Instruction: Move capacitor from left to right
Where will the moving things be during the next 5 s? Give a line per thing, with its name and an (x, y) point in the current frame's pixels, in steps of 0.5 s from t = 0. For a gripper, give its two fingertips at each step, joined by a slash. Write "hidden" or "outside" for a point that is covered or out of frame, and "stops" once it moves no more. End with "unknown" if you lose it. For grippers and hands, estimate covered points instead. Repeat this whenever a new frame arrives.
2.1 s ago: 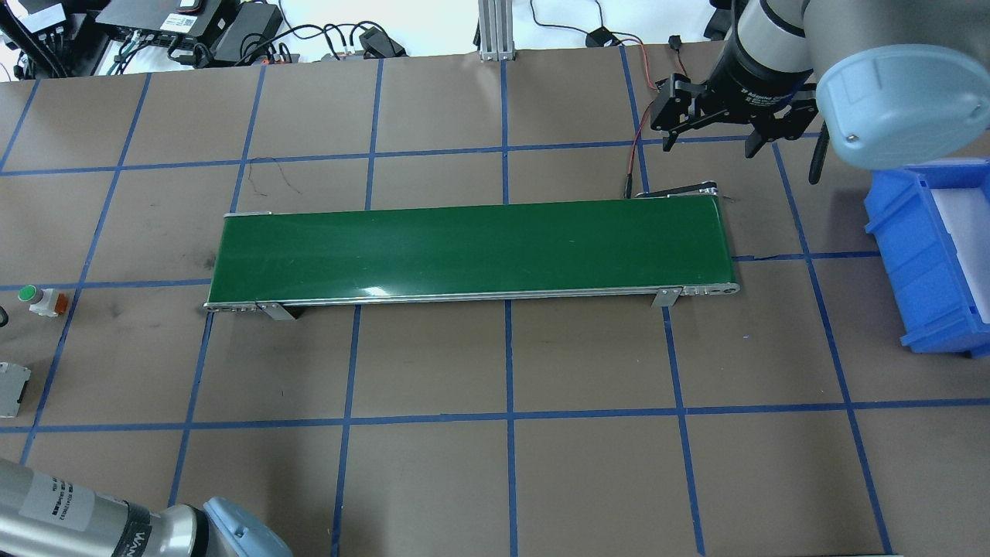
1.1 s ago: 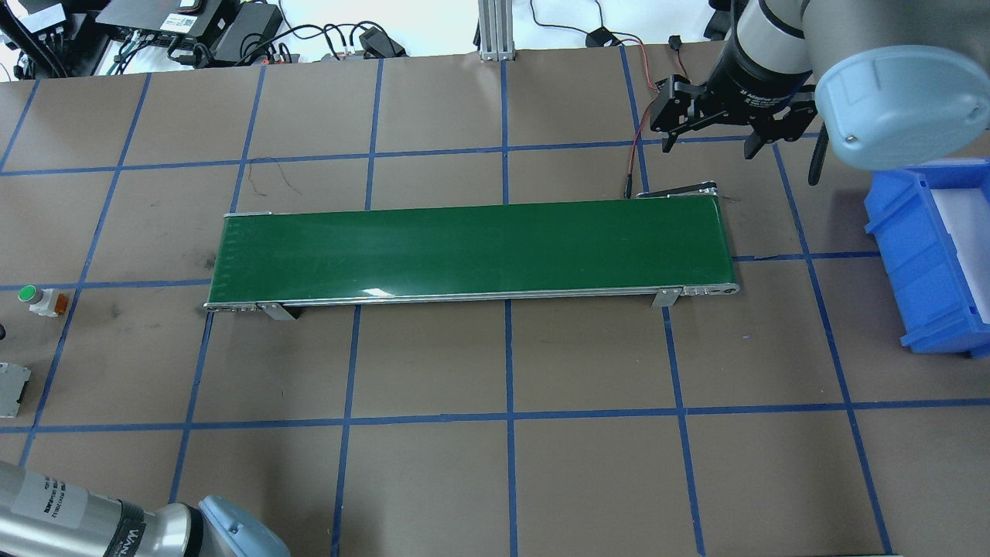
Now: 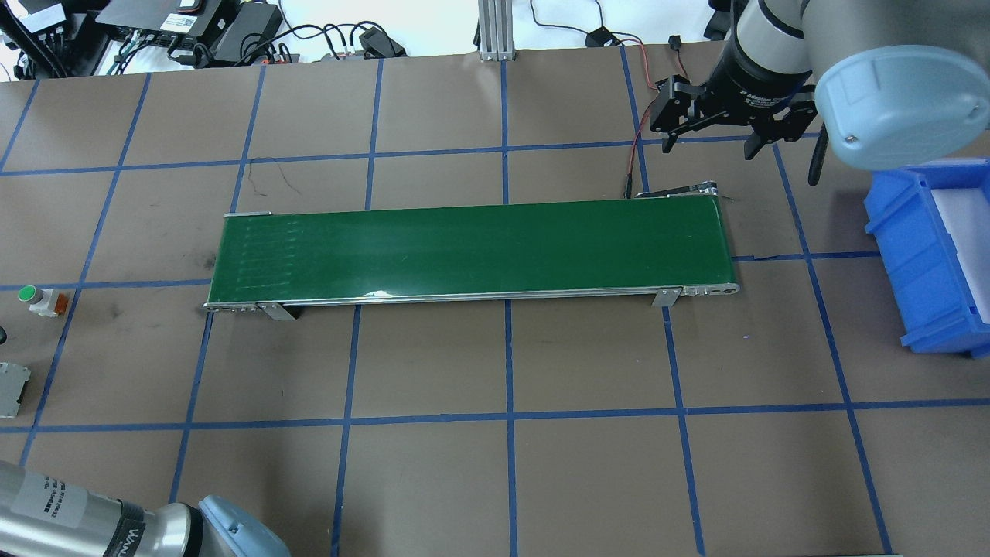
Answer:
dark cylindrical capacitor: hidden hidden hidden hidden (94, 200) (130, 212) (194, 234) (233, 242) (249, 242) (262, 244) (295, 242)
robot's left gripper: outside outside outside outside (29, 209)/(57, 207) (141, 219)/(167, 217) (201, 247)/(225, 246) (230, 256)/(253, 255) (242, 251)/(265, 250) (245, 251)/(274, 249) (223, 239)/(283, 238)

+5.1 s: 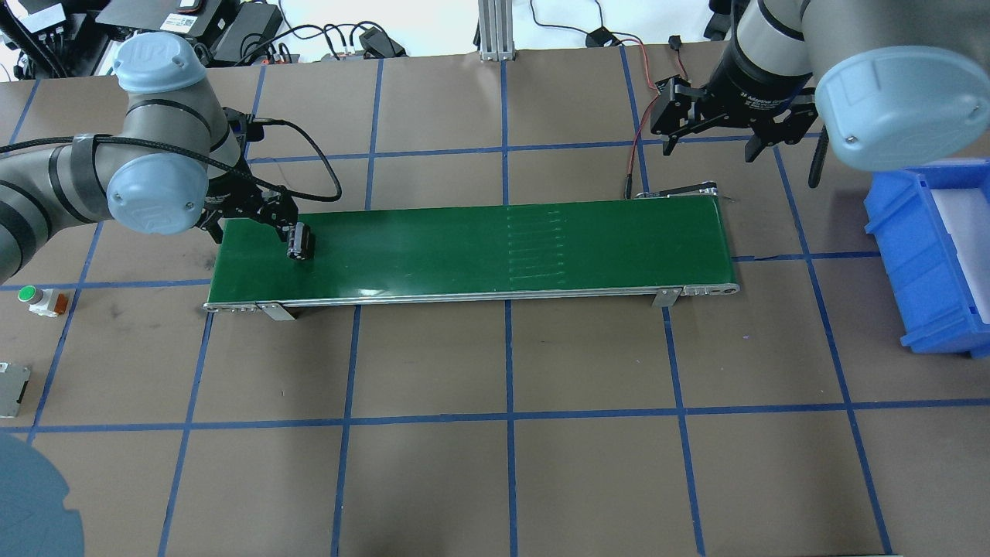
dark cylindrical capacitor: (300, 241) (341, 238) (366, 237) (394, 237) (423, 235) (449, 234) (475, 233) (499, 232) (526, 231) (554, 231) (571, 232)
robot's left gripper: (222, 240)/(282, 238) (207, 235)/(270, 234) (149, 200)/(218, 200) (62, 166)/(139, 166) (27, 183)/(107, 181) (61, 191)/(143, 194) (101, 185)/(182, 193) (127, 182)/(209, 190) (148, 182)/(228, 187) (200, 181)/(273, 176) (201, 180)/(273, 175)
robot's right gripper: (669, 148)/(745, 155) (664, 156)/(738, 161) (636, 175)/(705, 181) (613, 186)/(679, 190) (586, 190)/(649, 194) (582, 196)/(638, 200) (576, 206)/(631, 209) (569, 211)/(624, 213) (558, 217)/(612, 219) (551, 221)/(604, 223) (550, 220)/(600, 222)

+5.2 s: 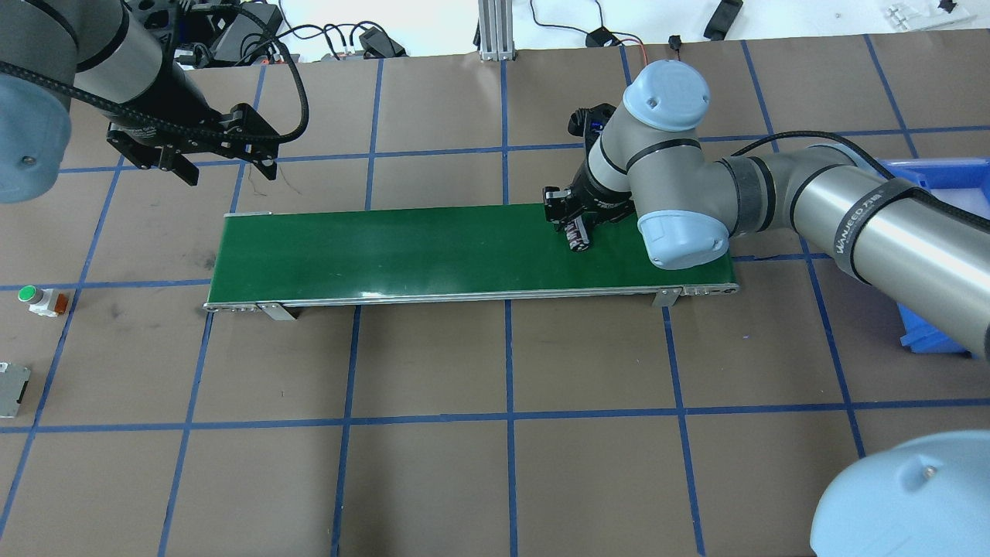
dark cylindrical capacitor: (575, 232) (589, 228) (760, 168) hidden hidden hidden (984, 235) (959, 238) stops
robot's right gripper: (555, 223)/(592, 225) (576, 220)/(597, 220) (723, 165)/(749, 163) (969, 140)/outside outside outside (976, 224)/outside (969, 203)/outside outside (872, 119)/(954, 120) (721, 141)/(803, 147)

